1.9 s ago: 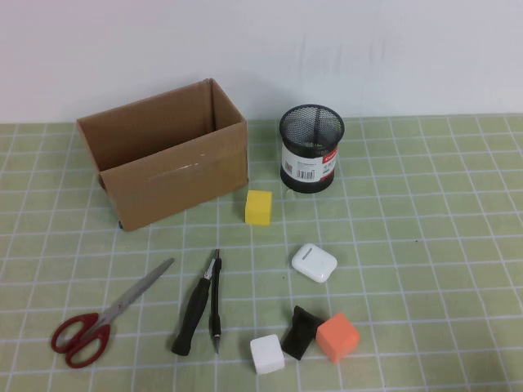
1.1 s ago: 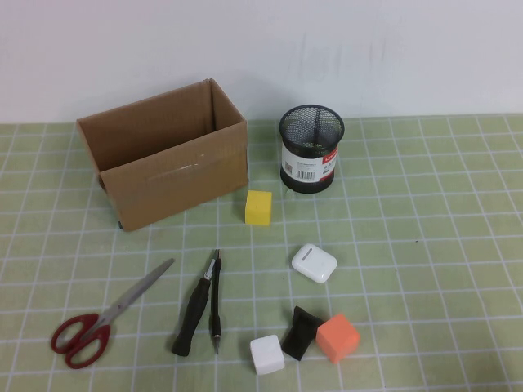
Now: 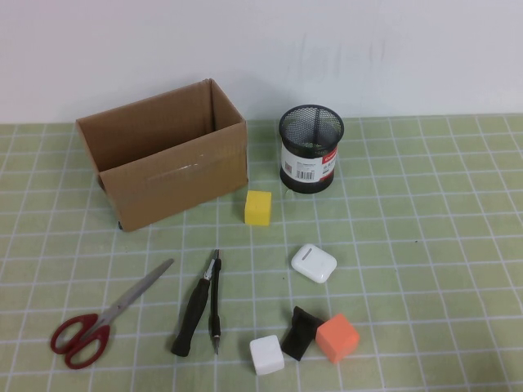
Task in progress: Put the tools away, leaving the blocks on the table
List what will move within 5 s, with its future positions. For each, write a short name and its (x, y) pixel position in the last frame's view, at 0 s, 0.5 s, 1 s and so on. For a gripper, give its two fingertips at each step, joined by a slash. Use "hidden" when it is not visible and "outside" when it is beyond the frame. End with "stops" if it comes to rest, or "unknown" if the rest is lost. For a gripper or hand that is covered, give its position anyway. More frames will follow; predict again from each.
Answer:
robot's left gripper: outside outside outside outside outside outside outside (103, 273)/(104, 273) (110, 296)/(131, 306) (108, 272)/(132, 285) (117, 303)/(141, 315)

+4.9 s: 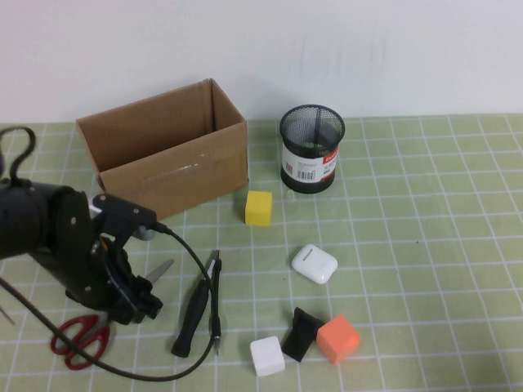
red-handled scissors: (108, 315) (109, 317) (97, 294) (113, 193) (135, 73) (154, 127) hidden hidden hidden hidden hidden
robot's left gripper: (116, 303)/(139, 315) (121, 307)/(128, 311) (108, 298)/(113, 302) (105, 124)/(112, 129) (134, 60)/(140, 65) (149, 101)/(159, 110) (128, 80)/(146, 92) (107, 203)/(127, 208) (158, 278)/(177, 281) (168, 300)/(187, 304) (179, 280)/(198, 283)

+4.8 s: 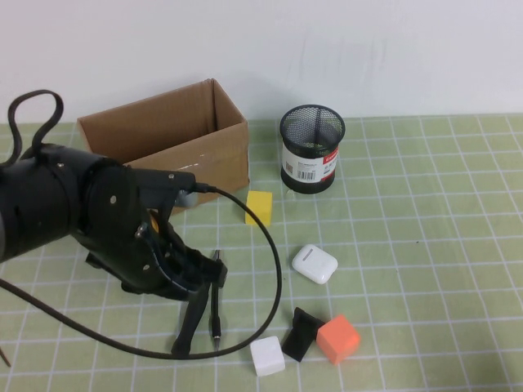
thick black-handled screwdriver: (195, 306) (197, 306) (198, 306) (199, 295) (201, 268) (285, 96) (310, 72) (319, 83) (323, 97) (325, 115) (326, 128)
robot's left gripper: (173, 289)/(193, 293) (184, 292)/(202, 296) (192, 301)/(210, 304) (196, 301)/(209, 304) (200, 263)/(213, 266) (288, 80)/(303, 87) (301, 66)/(315, 70) (321, 72)/(334, 76) (319, 79)/(332, 83) (313, 76)/(339, 86) (315, 26)/(327, 31)

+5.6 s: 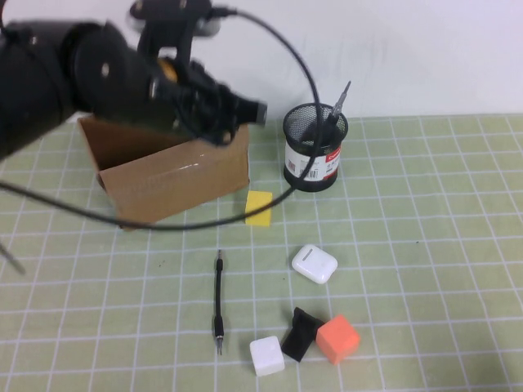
thin black flexible driver shaft: (217, 302) (217, 302) (217, 302) (217, 302) (217, 302) (217, 302) (217, 302) (217, 302) (215, 307) (265, 189) (301, 114)
robot's left gripper: (231, 122)/(232, 122) (218, 191)/(218, 191) (224, 228)/(227, 228) (211, 260)/(222, 258) (217, 259)/(227, 257) (216, 263)/(227, 262) (215, 267)/(226, 265) (214, 269)/(225, 268) (219, 266)/(220, 266) (273, 152)/(275, 152) (311, 38)/(314, 39)

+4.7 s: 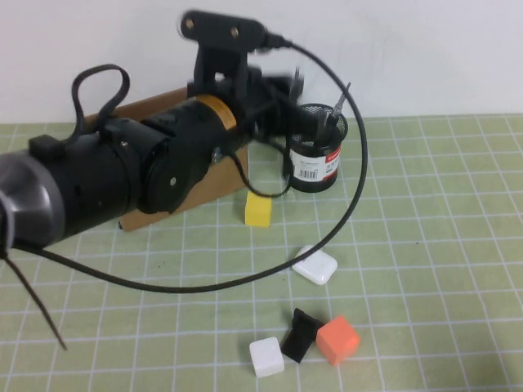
thin black flexible driver shaft: (290, 129) (308, 104) (315, 100) (307, 131) stops
robot's left gripper: (295, 81)/(297, 81) (320, 52)/(322, 53) (332, 46)/(334, 47) (312, 51)/(323, 56) outside (273, 20)/(273, 20) (103, 33)/(103, 33) outside outside outside outside

